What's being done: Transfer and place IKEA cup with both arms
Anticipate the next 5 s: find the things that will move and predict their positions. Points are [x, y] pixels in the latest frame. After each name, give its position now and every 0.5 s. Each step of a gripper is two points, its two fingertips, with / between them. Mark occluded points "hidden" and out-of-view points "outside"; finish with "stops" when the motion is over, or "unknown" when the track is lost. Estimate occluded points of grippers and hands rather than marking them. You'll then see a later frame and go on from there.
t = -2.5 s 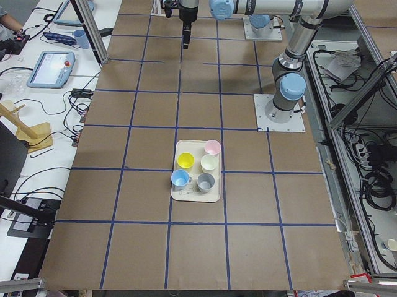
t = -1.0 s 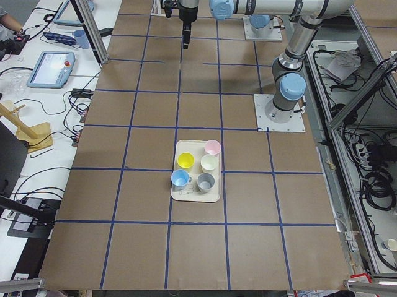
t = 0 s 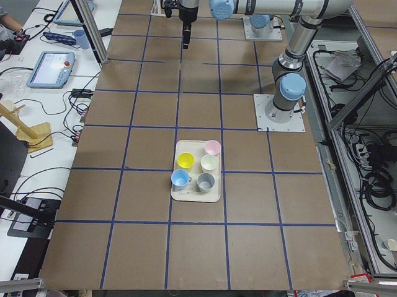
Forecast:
light blue cup: hidden hidden hidden hidden hidden hidden hidden [174, 1] [175, 1] [179, 2] [183, 2]
robot's left gripper: [185, 49]/[186, 37] [185, 49]/[186, 37] [185, 49]/[186, 37] [186, 49]/[186, 36] [188, 48]/[186, 31] [188, 44]/[184, 26] [186, 43]/[183, 23] [186, 30]/[183, 11] [184, 15]/outside [181, 12]/outside [180, 11]/outside
robot's right gripper: outside outside outside outside outside outside outside outside outside/[181, 2] outside/[184, 6] outside/[186, 7]

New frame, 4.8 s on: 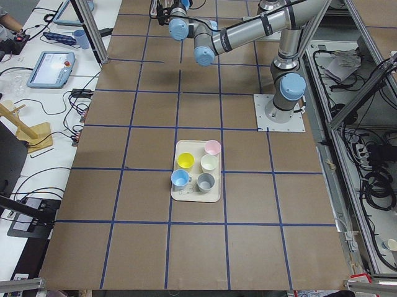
light blue cup: [183, 2] hidden hidden hidden hidden hidden hidden [177, 17] [178, 35] [181, 63] [182, 93]
robot's left gripper: [179, 12]/outside [182, 9]/outside [186, 7]/outside outside outside outside outside [175, 9]/[175, 8] [178, 30]/[178, 29] [183, 59]/[183, 58] [185, 93]/[185, 92]
robot's right gripper: outside/[185, 7] outside/[186, 7] outside/[186, 8] outside/[186, 8] outside/[186, 8] outside/[188, 9] outside/[185, 5] outside/[184, 4] outside outside outside

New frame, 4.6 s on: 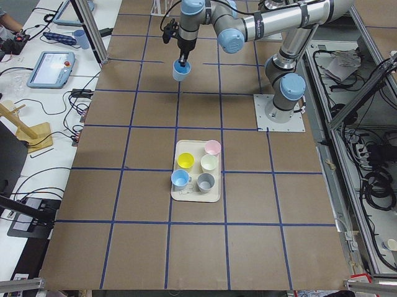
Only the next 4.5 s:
light blue cup: [181, 71] [182, 101] [184, 130] [184, 139] [185, 146] [185, 144] stops
robot's left gripper: [183, 67]/[183, 66] [185, 100]/[186, 99] [185, 126]/[185, 125] [186, 141]/[186, 140] [187, 142]/[187, 141] [187, 142]/[187, 141] [187, 145]/[188, 132] [186, 144]/[188, 129] [184, 119]/[186, 104] [185, 79]/[186, 66]

